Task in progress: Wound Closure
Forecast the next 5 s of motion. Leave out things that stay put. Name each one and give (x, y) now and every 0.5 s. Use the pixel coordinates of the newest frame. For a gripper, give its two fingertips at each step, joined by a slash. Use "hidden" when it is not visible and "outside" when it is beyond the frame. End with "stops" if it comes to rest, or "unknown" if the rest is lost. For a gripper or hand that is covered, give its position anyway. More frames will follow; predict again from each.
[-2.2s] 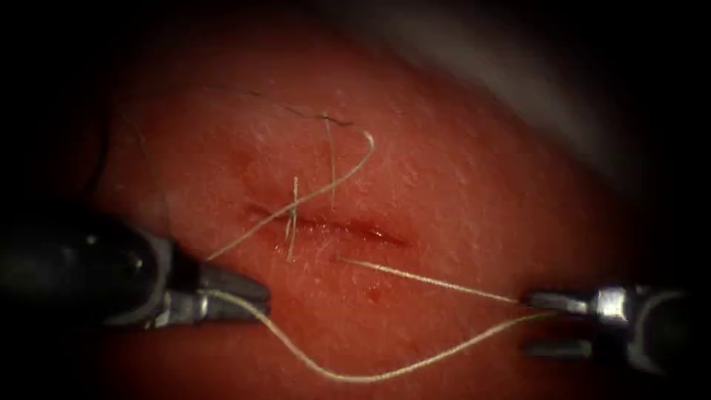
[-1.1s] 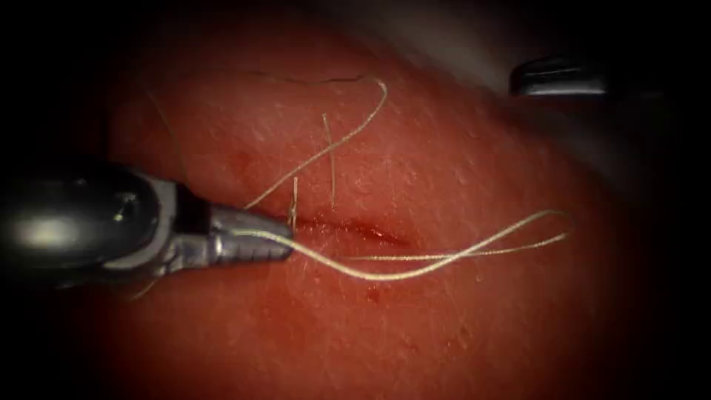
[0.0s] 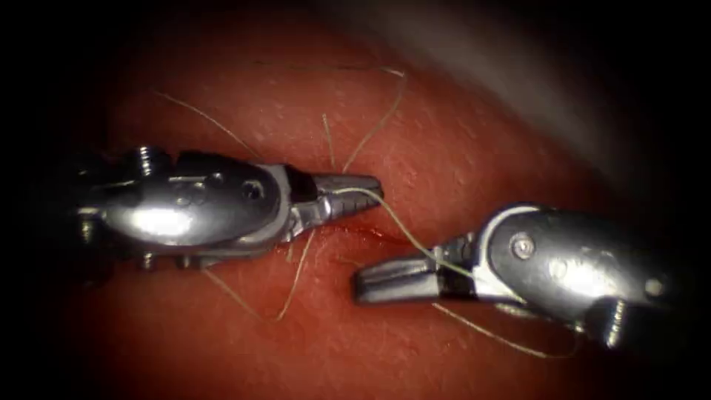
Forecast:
pale suture thread: (355, 206) (355, 211) (352, 202) (348, 193) (344, 183) (332, 182) (319, 180) (308, 174) (317, 178) (313, 188) (318, 192)
left gripper: (380, 183)/(381, 199) (383, 226)/(383, 240) (381, 210)/(382, 227) (380, 194)/(381, 214) (378, 178)/(380, 201) (349, 189)/(351, 208) (321, 200)/(321, 215) (301, 230)/(301, 244) (331, 256)/(331, 271) (330, 272)/(329, 289) (331, 252)/(330, 270)
right gripper: (355, 277)/(357, 296) (341, 216)/(341, 231) (340, 213)/(330, 251) (340, 211)/(320, 271) (339, 209)/(309, 291) (317, 206)/(302, 280) (295, 204)/(296, 270) (320, 190)/(315, 244) (350, 176)/(339, 221) (353, 179)/(339, 221) (335, 187)/(316, 246)

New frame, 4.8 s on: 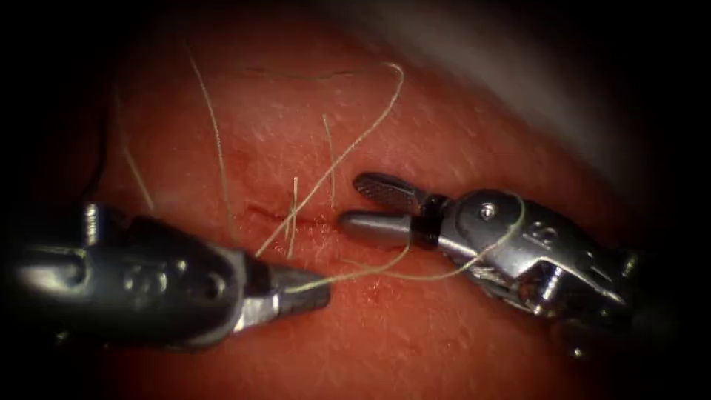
pale suture thread: (311, 194) (328, 189) (336, 183) (320, 177) (310, 174) (309, 188) (307, 205) (301, 197) (295, 178) (300, 178) (306, 178)
left gripper: (329, 282)/(328, 300) (334, 207)/(334, 226) (357, 139)/(355, 156) (340, 181)/(339, 197) (331, 216)/(330, 231) (330, 250)/(330, 266) (336, 282)/(336, 298) (333, 279)/(333, 295) (320, 255)/(320, 272) (300, 219)/(300, 235) (280, 182)/(280, 199)
right gripper: (354, 181)/(339, 221) (306, 196)/(281, 283) (271, 257)/(263, 346) (267, 230)/(258, 322) (306, 190)/(295, 279) (346, 172)/(333, 247) (345, 161)/(328, 223) (340, 135)/(315, 190) (332, 118)/(302, 167) (330, 139)/(311, 169) (329, 159)/(320, 171)

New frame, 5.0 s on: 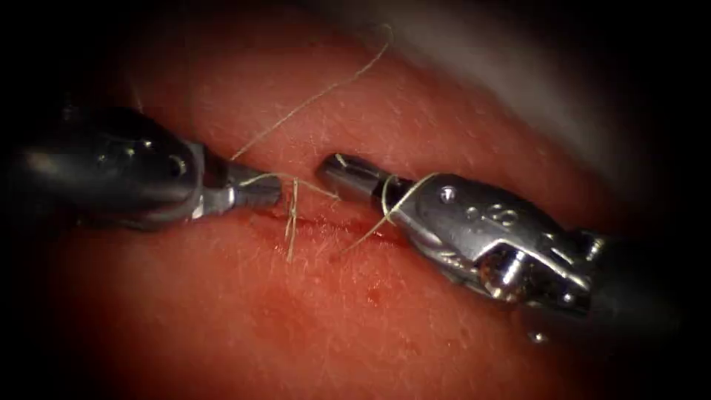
pale suture thread: (306, 178) (312, 147) (341, 152) (344, 158) (347, 165) (349, 173) (342, 177) (335, 168) (333, 167) (334, 181) (335, 194)
curved suture needle: hidden (95, 184) (115, 169) (130, 151) (138, 138) (140, 136) (140, 136) (140, 136) (144, 135) (156, 132) (167, 130)
left gripper: (280, 182)/(280, 199) (265, 70)/(264, 84) outside outside outside outside outside outside outside outside (241, 233)/(240, 251)
right gripper: (329, 159)/(320, 171) (323, 189)/(313, 203) (335, 228)/(326, 242) (333, 277)/(324, 291) (313, 323)/(303, 337) (303, 338)/(293, 352) (295, 342)/(286, 356) (312, 300)/(290, 365) (347, 244)/(319, 336) (397, 189)/(379, 248) (447, 133)/(440, 160)

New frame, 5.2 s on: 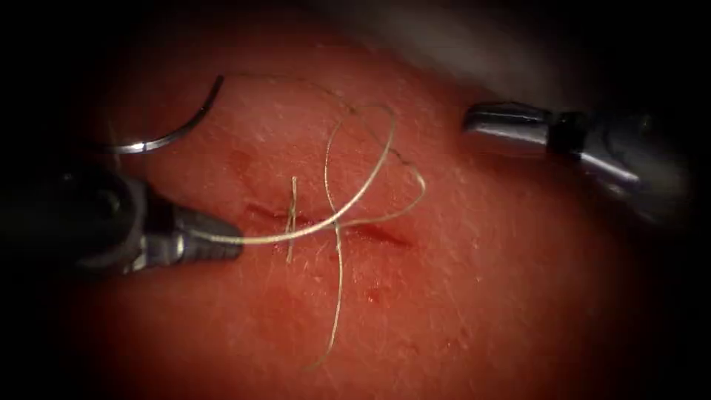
pale suture thread: (336, 200) (333, 197) (331, 197) (329, 213) (328, 228) (328, 228) (328, 228) (306, 222) (301, 204) (300, 200) (304, 196)
curved suture needle: (171, 129) (171, 129) (172, 129) (177, 128) (182, 128) (169, 133) (194, 61) hidden hidden hidden hidden
left gripper: (241, 233)/(240, 251) (231, 227)/(229, 245) (224, 228)/(223, 247) (234, 265)/(233, 284) (243, 302)/(243, 320) (241, 299)/(241, 317) (233, 301)/(233, 319) (228, 311)/(228, 329) (233, 298)/(233, 317) (235, 293)/(235, 312) (253, 289)/(253, 308)
right gripper: (467, 111)/(464, 124) (428, 160)/(425, 176) (384, 186)/(379, 205) (323, 118)/(306, 148) (261, 50)/(233, 91) (176, 103)/(200, 181) (209, 58)/(213, 84) outside outside outside (490, 123)/(484, 221)

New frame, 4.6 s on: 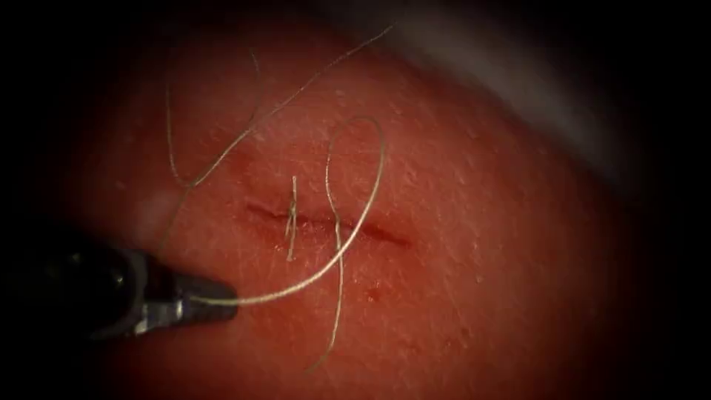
pale suture thread: (300, 200) (306, 194) (311, 184) (316, 174) (317, 175) (317, 183) (322, 194) (311, 189) (283, 212) (273, 226) (268, 232)
left gripper: (235, 292)/(235, 311) (258, 288)/(258, 307) (279, 272)/(279, 289) (301, 255)/(300, 271) (309, 241)/(308, 257) (309, 236)/(308, 251) (310, 253)/(309, 269) (290, 266)/(289, 281) (238, 376)/(235, 379) outside outside
right gripper: outside (490, 123)/(484, 221) (396, 156)/(392, 218) (301, 189)/(300, 214) (291, 255)/(295, 273) (286, 337)/(324, 382) (297, 343)/(361, 398) (318, 340)/(328, 352) (328, 223)/(335, 236) (334, 173)/(340, 188) (329, 140)/(336, 154)

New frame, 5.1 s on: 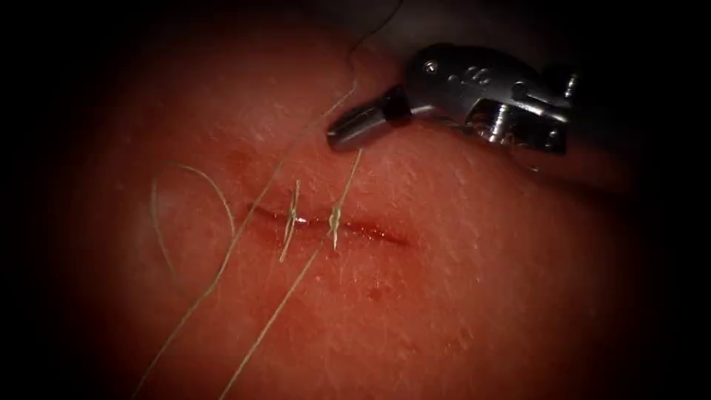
pale suture thread: (267, 233) (272, 239) (275, 233) (297, 209) (337, 200) (361, 194) (361, 196) (361, 202) (361, 209) (361, 199) (361, 194)
left gripper: outside outside outside outside outside (315, 184)/(314, 203) (351, 189)/(350, 204) (359, 229)/(358, 244) (376, 239)/(374, 255) (372, 212)/(371, 227) (373, 213)/(373, 229)
right gripper: (328, 133)/(334, 148) (324, 140)/(331, 154) (363, 144)/(370, 171) (456, 147)/(471, 219) (405, 174)/(410, 212) (360, 202)/(360, 219) (329, 213)/(328, 230) (328, 156)/(314, 186) (387, 126)/(335, 190) (416, 146)/(365, 182) (423, 123)/(373, 147)

